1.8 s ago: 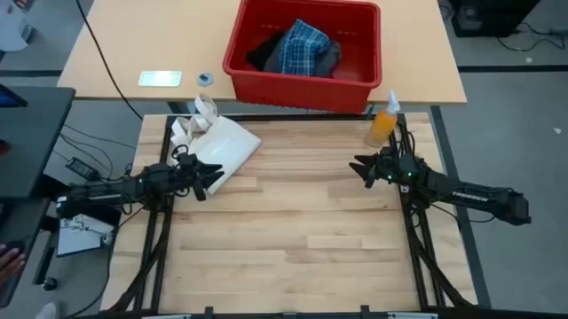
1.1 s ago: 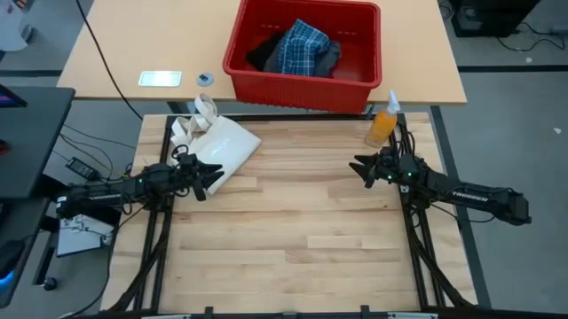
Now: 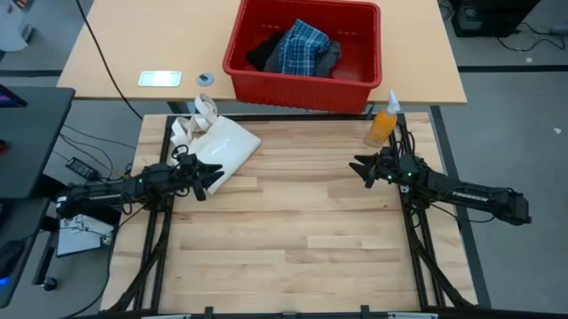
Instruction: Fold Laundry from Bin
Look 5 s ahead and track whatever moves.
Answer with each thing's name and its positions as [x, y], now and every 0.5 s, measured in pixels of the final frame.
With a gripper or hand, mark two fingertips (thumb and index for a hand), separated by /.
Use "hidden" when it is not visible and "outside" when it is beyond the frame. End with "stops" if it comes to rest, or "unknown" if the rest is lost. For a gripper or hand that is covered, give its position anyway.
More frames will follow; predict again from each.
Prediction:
hand on the left: outside outside outside outside outside outside outside [286, 306]/[268, 288] [296, 259]/[267, 239] [294, 256]/[265, 235] [288, 256]/[257, 231]
robot's left gripper: [224, 167]/[225, 173] [222, 161]/[223, 165] [221, 158]/[222, 160] [204, 138]/[200, 139] [198, 132]/[194, 132] [225, 126]/[226, 124] [281, 98]/[282, 98] [300, 56]/[304, 56] [290, 47]/[297, 49] [290, 46]/[300, 52] [287, 35]/[299, 44]
robot's right gripper: [349, 163]/[354, 157] [349, 163]/[354, 157] [349, 163]/[354, 157] [354, 150]/[356, 146] [362, 143]/[358, 142] [357, 117]/[356, 117] [319, 93]/[324, 93] [326, 84]/[335, 82] [329, 85]/[339, 81] [317, 93]/[327, 90] [316, 82]/[326, 76]

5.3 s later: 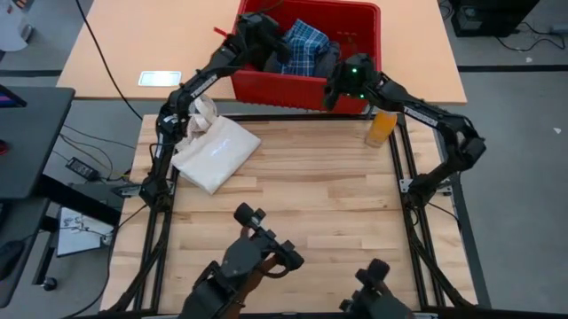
blue plaid garment: [303, 49] [303, 49] [303, 49] [303, 49] [301, 50] [299, 52] [296, 55] stops
black garment: [267, 53] [267, 53] [267, 53] [267, 53] [266, 54] [263, 56] [260, 58] [258, 63] stops
hand on the left: [280, 260]/[246, 230] [266, 263]/[234, 232] [266, 271]/[239, 236] [247, 261]/[218, 232] [225, 244]/[190, 225] [222, 248]/[190, 229] [219, 251]/[190, 232] [220, 255]/[191, 237] [239, 258]/[208, 236] [262, 259]/[231, 233] [281, 260]/[250, 234]
hand on the right: outside [362, 307]/[377, 287] [375, 309]/[393, 289] [388, 307]/[416, 288] [402, 292]/[438, 279] [394, 282]/[429, 271] [386, 272]/[420, 264] [384, 266]/[416, 261] [385, 265]/[419, 267] outside outside
robot's left gripper: [277, 26]/[290, 37] [268, 31]/[281, 41] [276, 36]/[287, 48] [257, 43]/[269, 51] [226, 23]/[239, 34] [228, 34]/[238, 48] [226, 46]/[235, 60] [231, 59]/[239, 73] [232, 43]/[244, 55] [277, 55]/[288, 62] [294, 53]/[307, 62]
robot's right gripper: [318, 86]/[325, 75] [323, 89]/[325, 86] [336, 96]/[336, 95] [346, 71]/[351, 68] [368, 48]/[380, 43] [365, 53]/[374, 46] [355, 56]/[364, 49] [357, 55]/[366, 48] [362, 49]/[372, 43] [351, 34]/[363, 28] [333, 61]/[343, 56]

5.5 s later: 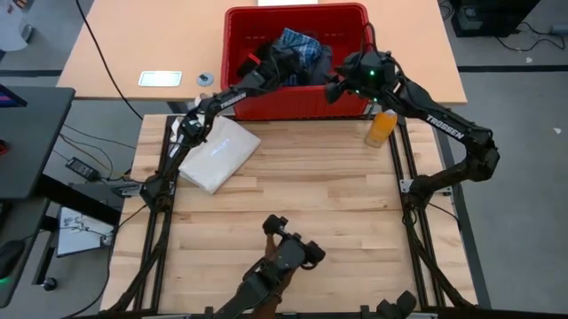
blue plaid garment: [296, 57] [295, 46] [295, 36] [294, 47] [293, 93] [291, 138] [290, 165] stops
hand on the left: [300, 261]/[270, 234] [293, 257]/[264, 230] [286, 253]/[259, 226] [282, 251]/[256, 223] outside outside outside outside outside outside outside
robot's left gripper: [290, 54]/[305, 64] [284, 69]/[290, 73] [288, 59]/[288, 59] [286, 33]/[287, 34] [284, 97]/[284, 98] [293, 163]/[293, 164] [280, 156]/[280, 169] [267, 158]/[268, 173] [264, 165]/[266, 180] [263, 164]/[265, 179] [259, 157]/[261, 172]
robot's right gripper: [323, 74]/[333, 68] [326, 72]/[336, 66] [328, 67]/[339, 61] [344, 60]/[355, 55] [374, 73]/[385, 69] [386, 85]/[398, 82] [385, 87]/[396, 83] [380, 91]/[391, 88] [337, 148]/[342, 143] [327, 163]/[331, 155] [315, 188]/[316, 180]

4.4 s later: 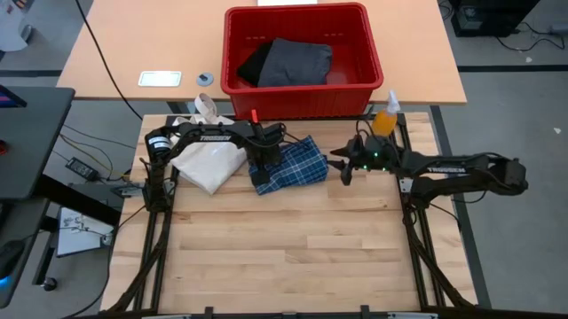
blue plaid garment: [289, 166] [287, 167] [286, 167] [281, 165] [278, 168] [275, 171] [273, 175] [275, 184] [277, 192] [272, 192] [268, 191]
robot's left gripper: [263, 164]/[265, 179] [258, 163]/[260, 178] [270, 162]/[270, 178] [264, 161]/[266, 176] [259, 167]/[259, 182] [257, 174]/[257, 189] [256, 176]/[255, 191] [259, 183]/[256, 198] [263, 199]/[257, 214] [252, 190]/[247, 205] [253, 171]/[252, 186]
robot's right gripper: [326, 161]/[330, 152] [317, 186]/[319, 177] [302, 202]/[303, 193] [286, 203]/[288, 195] [290, 179]/[295, 173] [321, 140]/[327, 135] [308, 172]/[313, 166] [297, 193]/[300, 186] [317, 145]/[323, 141] [314, 172]/[317, 166] [308, 187]/[311, 182]

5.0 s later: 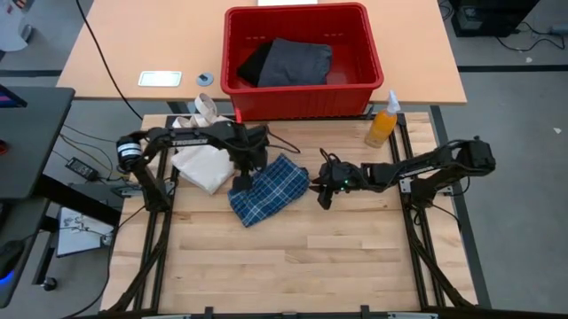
robot's left gripper: [253, 171]/[252, 186] [294, 164]/[293, 181] [300, 160]/[302, 176] [293, 131]/[298, 148] [287, 115]/[295, 128] [292, 83]/[302, 95] [304, 77]/[316, 88] [303, 63]/[317, 71] [296, 47]/[310, 55] [279, 60]/[293, 65] [286, 66]/[299, 72]
robot's right gripper: [308, 187]/[311, 182] [302, 176]/[305, 171] [316, 171]/[320, 166] [312, 149]/[317, 145] [306, 153]/[309, 149] [318, 130]/[321, 127] [328, 127]/[331, 123] [333, 114]/[337, 109] [347, 93]/[352, 90] [343, 90]/[348, 87] [337, 91]/[341, 87]

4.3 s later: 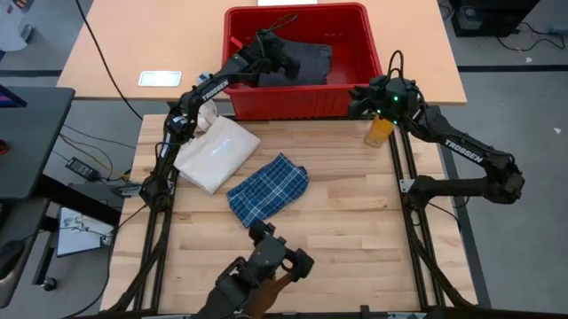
hand on the left: [292, 276]/[262, 245] [301, 280]/[271, 248] [309, 284]/[280, 250] [318, 289]/[288, 253] [314, 280]/[285, 250] [308, 273]/[278, 248] [302, 267]/[270, 247] [301, 266]/[270, 243] [297, 272]/[268, 242] [282, 279]/[251, 244] [264, 276]/[235, 241]
robot's left gripper: [283, 57]/[297, 63] [279, 62]/[294, 68] [295, 72]/[307, 79] [306, 46]/[319, 54] [301, 64]/[315, 70] [295, 68]/[309, 65] [288, 70]/[303, 70] [284, 64]/[299, 68] [285, 52]/[300, 58] [275, 37]/[289, 46] [276, 35]/[286, 42]
robot's right gripper: [347, 90]/[353, 87] [339, 91]/[344, 88] [335, 92]/[340, 88] [332, 96]/[336, 93] [341, 92]/[345, 88] [340, 92]/[344, 89] [342, 91]/[346, 88] [342, 92]/[346, 89] [343, 89]/[347, 87] [332, 74]/[337, 71] [312, 51]/[320, 47]

